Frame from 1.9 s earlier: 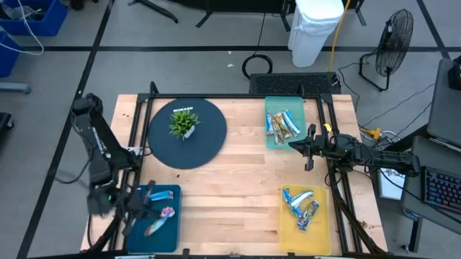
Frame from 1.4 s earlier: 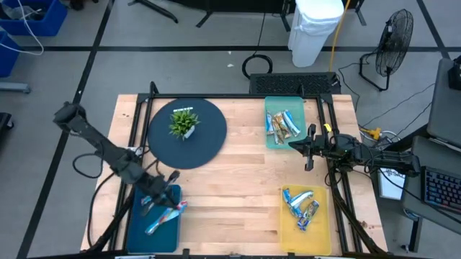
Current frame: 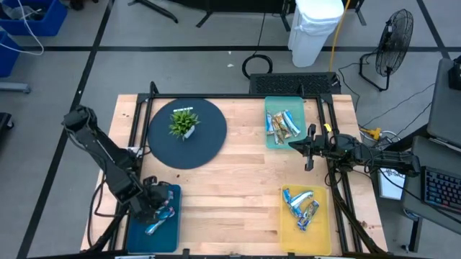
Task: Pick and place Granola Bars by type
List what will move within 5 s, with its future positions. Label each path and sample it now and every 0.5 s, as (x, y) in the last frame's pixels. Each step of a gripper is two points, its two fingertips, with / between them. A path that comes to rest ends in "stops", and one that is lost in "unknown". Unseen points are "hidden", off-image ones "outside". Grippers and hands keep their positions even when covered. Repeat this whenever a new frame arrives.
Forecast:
robot's left gripper: (163, 206)/(163, 207) (170, 203)/(170, 210) (188, 189)/(186, 197) (181, 175)/(178, 182) (175, 167)/(172, 175) stops

